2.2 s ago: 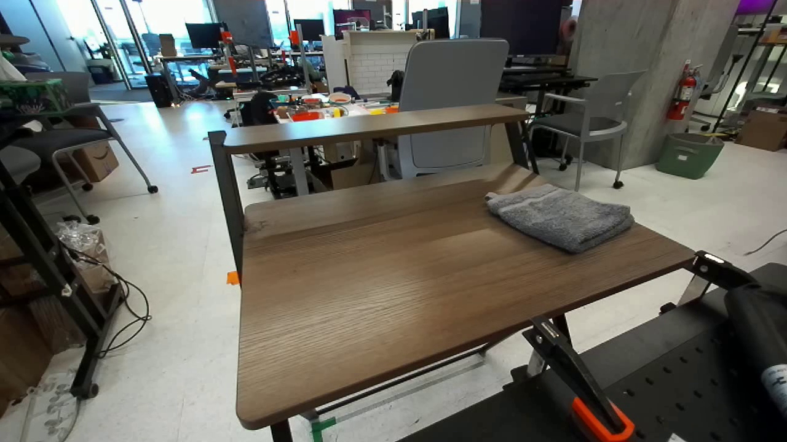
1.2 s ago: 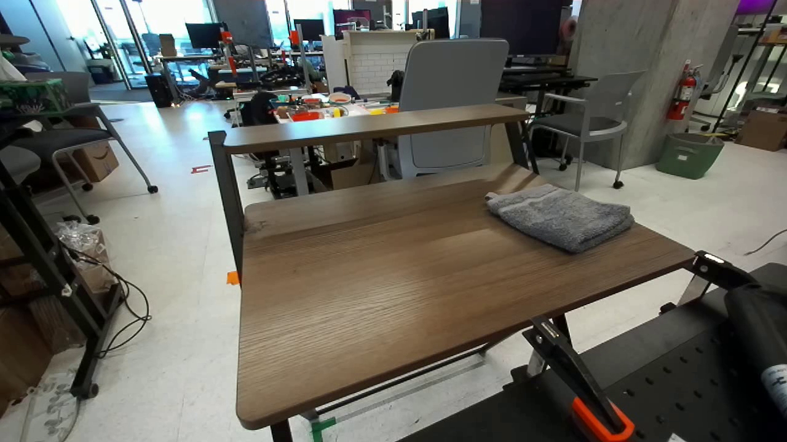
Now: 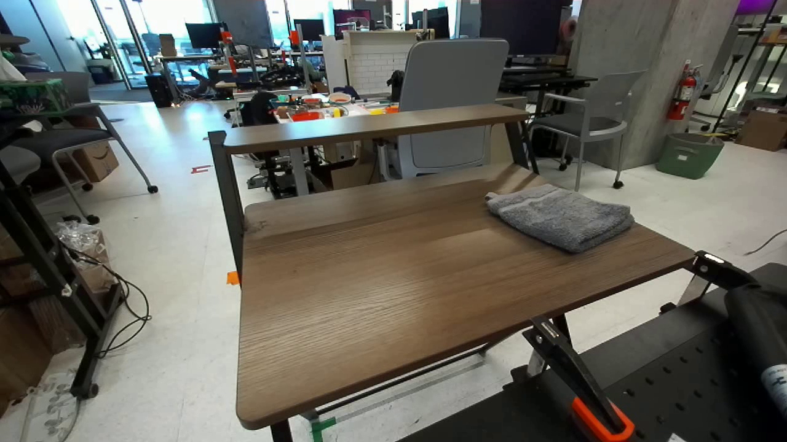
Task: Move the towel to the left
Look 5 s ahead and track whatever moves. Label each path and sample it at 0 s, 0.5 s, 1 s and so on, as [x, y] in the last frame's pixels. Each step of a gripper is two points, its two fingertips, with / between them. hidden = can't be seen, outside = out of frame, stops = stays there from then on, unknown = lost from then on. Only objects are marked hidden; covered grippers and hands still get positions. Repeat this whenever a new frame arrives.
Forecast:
folded gray towel: [561, 217] [561, 217] [561, 217] [561, 217] [561, 217] [561, 217] [561, 217] [561, 217] [555, 216] [529, 215] [479, 217]
gripper: outside outside outside outside outside [785, 106]/[735, 125] [682, 155]/[636, 168] [640, 190]/[596, 202] [603, 205]/[559, 214] [564, 209]/[521, 217] [510, 209]/[468, 218]

